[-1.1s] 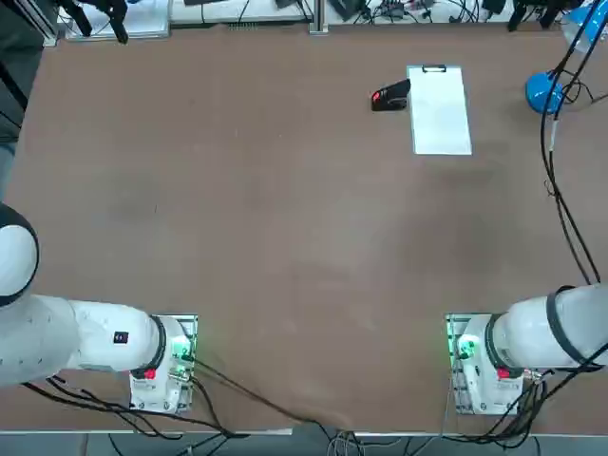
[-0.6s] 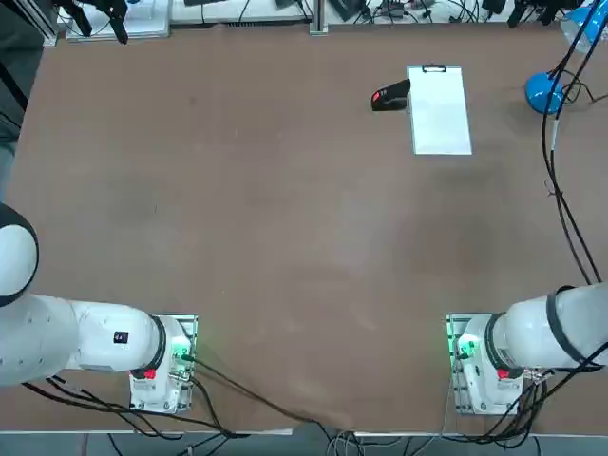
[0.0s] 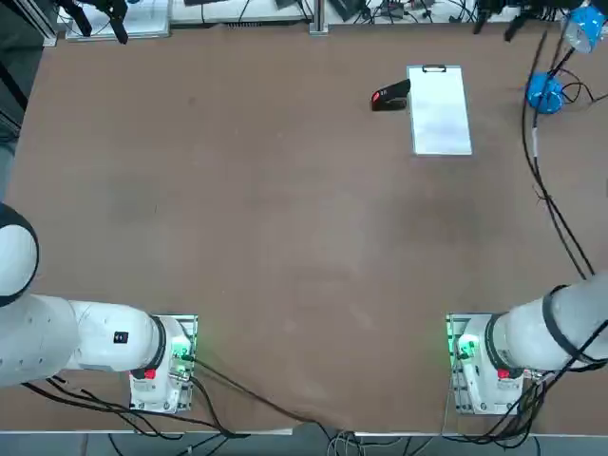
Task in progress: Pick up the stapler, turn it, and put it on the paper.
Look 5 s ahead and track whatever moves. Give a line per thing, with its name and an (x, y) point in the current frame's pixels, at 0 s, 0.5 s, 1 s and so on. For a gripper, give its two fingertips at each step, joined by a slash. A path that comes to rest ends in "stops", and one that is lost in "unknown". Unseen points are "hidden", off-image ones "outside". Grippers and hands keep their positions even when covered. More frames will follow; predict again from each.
right gripper: (476, 33)/(507, 40) (435, 45)/(459, 62) (420, 59)/(438, 81) (415, 63)/(428, 85) (410, 67)/(418, 88) (404, 70)/(410, 92) (397, 74)/(403, 96) (394, 79)/(400, 99) (395, 86)/(399, 99) (395, 87)/(399, 98) (405, 85)/(410, 94)

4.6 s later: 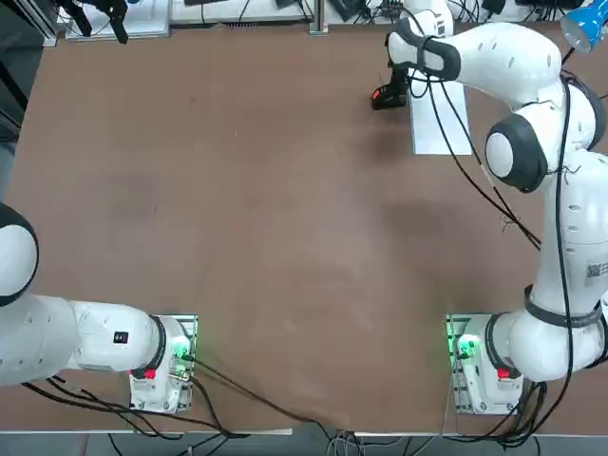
black stapler with red tip: (390, 94) (406, 91) (422, 88) (437, 85) (444, 91) (445, 95) (442, 97) stops
right gripper: (395, 87)/(399, 98) (408, 84)/(414, 92) (421, 80)/(429, 86) (433, 77)/(444, 81) (439, 83)/(450, 86) (439, 88)/(451, 91) (437, 90)/(448, 93) (436, 92)/(447, 95) (435, 92)/(449, 96) (439, 80)/(459, 83) (467, 45)/(492, 45)

